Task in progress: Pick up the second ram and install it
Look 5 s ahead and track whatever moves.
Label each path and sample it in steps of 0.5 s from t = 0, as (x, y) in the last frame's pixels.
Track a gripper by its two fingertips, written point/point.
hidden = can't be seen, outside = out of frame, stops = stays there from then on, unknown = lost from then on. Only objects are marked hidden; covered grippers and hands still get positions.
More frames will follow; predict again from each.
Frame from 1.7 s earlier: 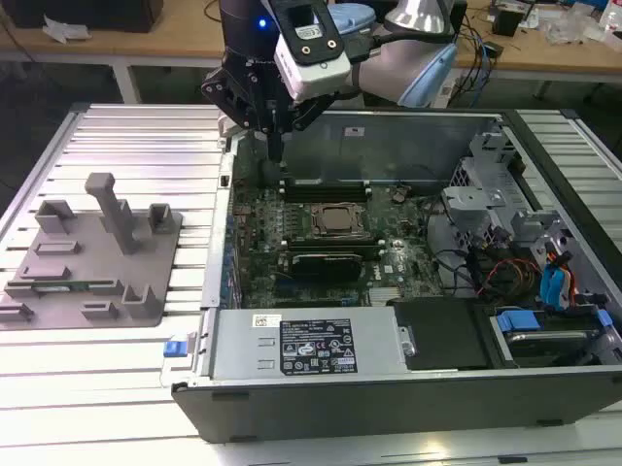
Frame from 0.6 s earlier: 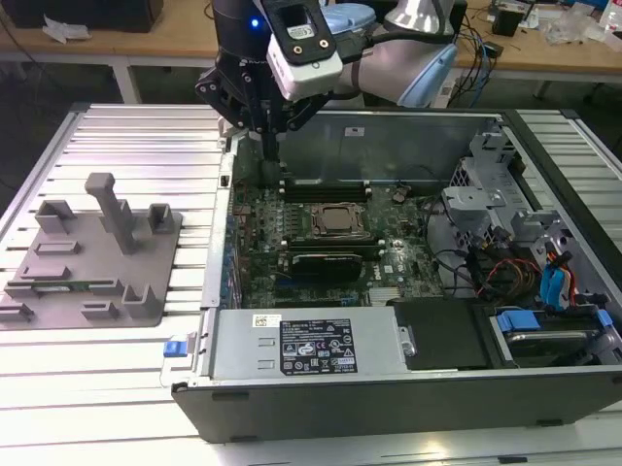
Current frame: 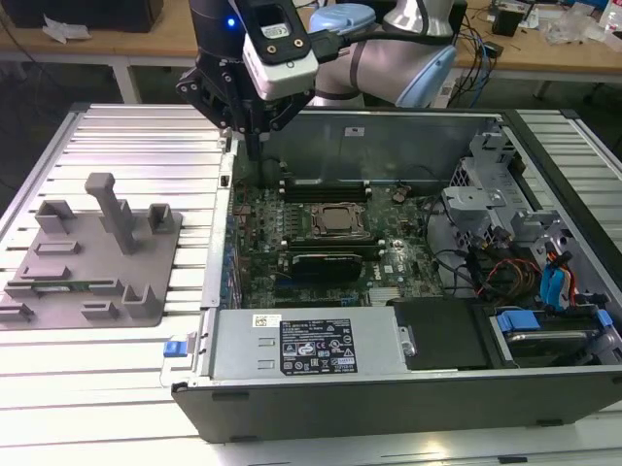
gripper: (257, 173)/(257, 173) (248, 173)/(248, 173) (242, 173)/(242, 173) (238, 173)/(238, 173) (228, 173)/(228, 173) (221, 173)/(221, 173) (207, 174)/(207, 174) (195, 174)/(195, 174) (184, 174)/(184, 174) (175, 174)/(175, 174) (159, 174)/(159, 174)

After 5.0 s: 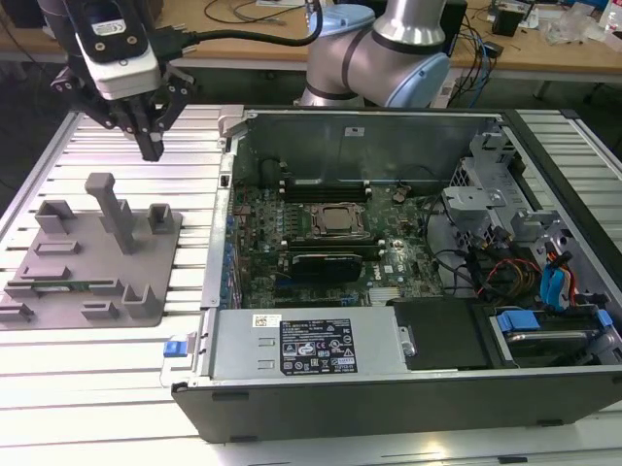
gripper: (159, 174)/(159, 174) (147, 174)/(147, 174) (135, 174)/(135, 174) (118, 175)/(118, 175) (104, 175)/(104, 175) (93, 175)/(93, 175) (83, 175)/(83, 175) (70, 178)/(70, 178) (63, 183)/(63, 183) (60, 186)/(60, 186) (55, 190)/(55, 190)

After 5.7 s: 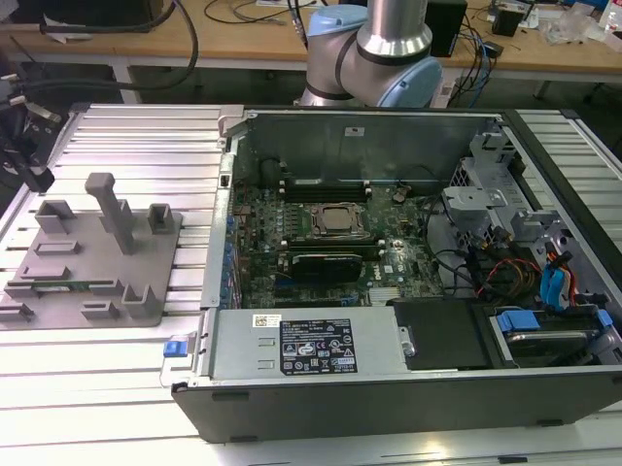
gripper: (49, 202)/(49, 202) (43, 210)/(43, 210) (41, 219)/(41, 219) (40, 226)/(40, 226) stops

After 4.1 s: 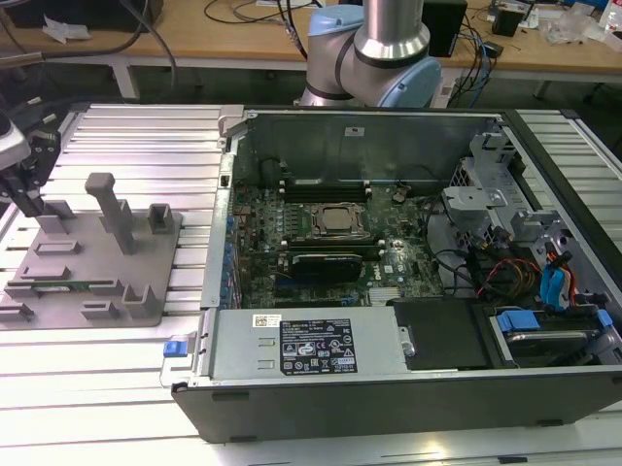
gripper: (38, 228)/(38, 228) (37, 228)/(37, 228) (35, 228)/(35, 228) (34, 229)/(34, 229) (33, 229)/(33, 229) (32, 231)/(32, 231) (33, 233)/(33, 233) (35, 240)/(35, 240) (36, 241)/(36, 241) (40, 248)/(40, 248) (44, 255)/(44, 255)

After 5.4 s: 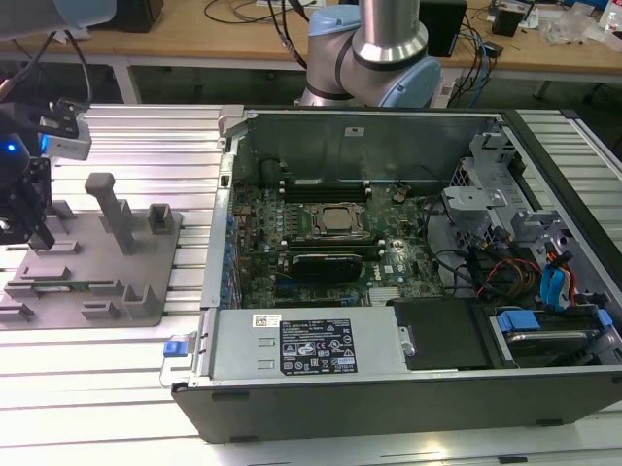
gripper: (45, 260)/(45, 260) (42, 263)/(42, 263) (40, 271)/(40, 271) (42, 276)/(42, 276) (42, 282)/(42, 282) (43, 286)/(43, 286) (45, 283)/(42, 290) (47, 284)/(43, 292) (49, 288)/(46, 296) (51, 292)/(48, 300) (52, 294)/(49, 301)

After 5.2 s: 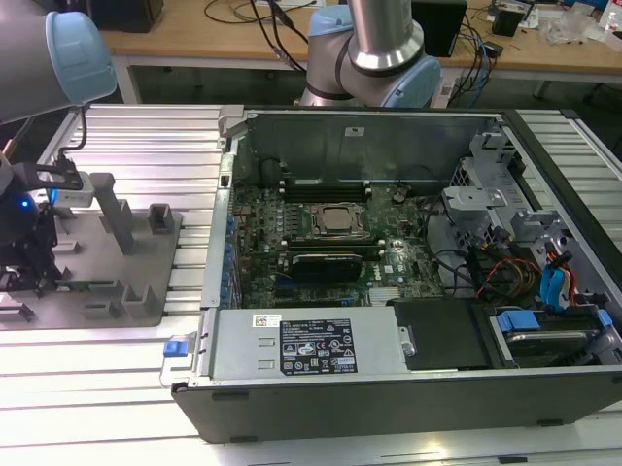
green RAM stick: (61, 286) (61, 286) (61, 286) (61, 286) (61, 285) (61, 284) (61, 284) (60, 282) (56, 277) (52, 271) (48, 266)
gripper: (52, 294)/(50, 301) (53, 293)/(50, 300) (52, 293)/(50, 300) (52, 292)/(49, 300) (51, 295)/(50, 297) (51, 296)/(51, 296) (51, 296)/(51, 296) (50, 294)/(50, 294) (48, 293)/(48, 293) (46, 290)/(46, 290) (39, 281)/(39, 281)

